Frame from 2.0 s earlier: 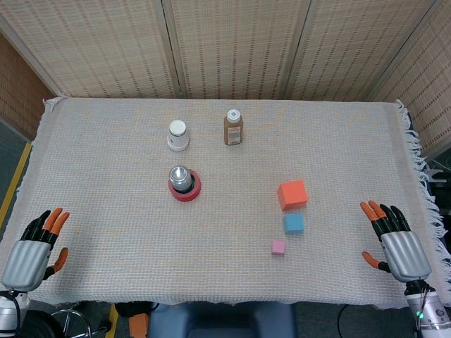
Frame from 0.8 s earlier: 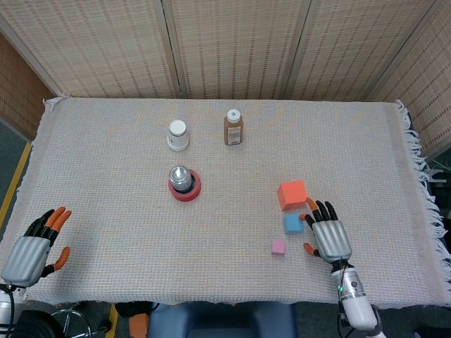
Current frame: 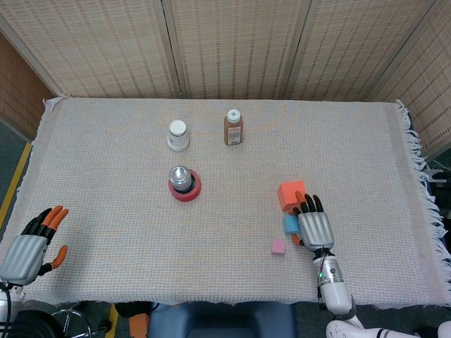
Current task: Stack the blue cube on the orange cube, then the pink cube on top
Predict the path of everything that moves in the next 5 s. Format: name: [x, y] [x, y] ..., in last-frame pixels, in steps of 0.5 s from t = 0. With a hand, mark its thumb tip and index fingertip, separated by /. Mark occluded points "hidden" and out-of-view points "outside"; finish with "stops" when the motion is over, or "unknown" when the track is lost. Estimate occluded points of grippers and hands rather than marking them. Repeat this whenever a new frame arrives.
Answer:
blue cube: [293, 225] [292, 221] [295, 197] [294, 187] [297, 189] stops
right robot hand: [292, 235]/[290, 212] [292, 230]/[291, 209] [295, 207]/[292, 186] [294, 197]/[291, 176] [297, 199]/[293, 178] [296, 198]/[292, 177] [297, 203]/[286, 166] [301, 248]/[294, 220] [288, 262]/[283, 240] [280, 254]/[277, 239] [278, 253]/[275, 239]

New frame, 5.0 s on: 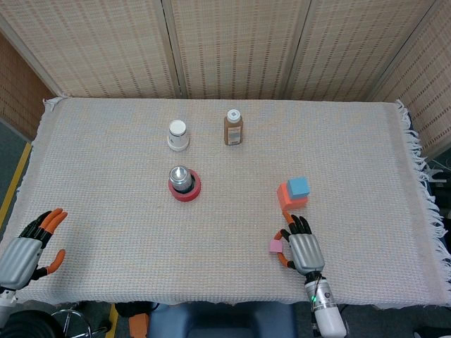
pink cube: [276, 246] [271, 237] [295, 194] [311, 180] [305, 184] stops
right robot hand: [278, 253]/[275, 239] [275, 244]/[268, 229] [300, 201]/[292, 186] [316, 187]/[309, 173] [310, 190]/[302, 176] [307, 190]/[300, 176] [305, 188]/[298, 174] [305, 190]/[298, 177] [306, 190]/[299, 176] [307, 189]/[300, 173] [311, 188]/[301, 159]

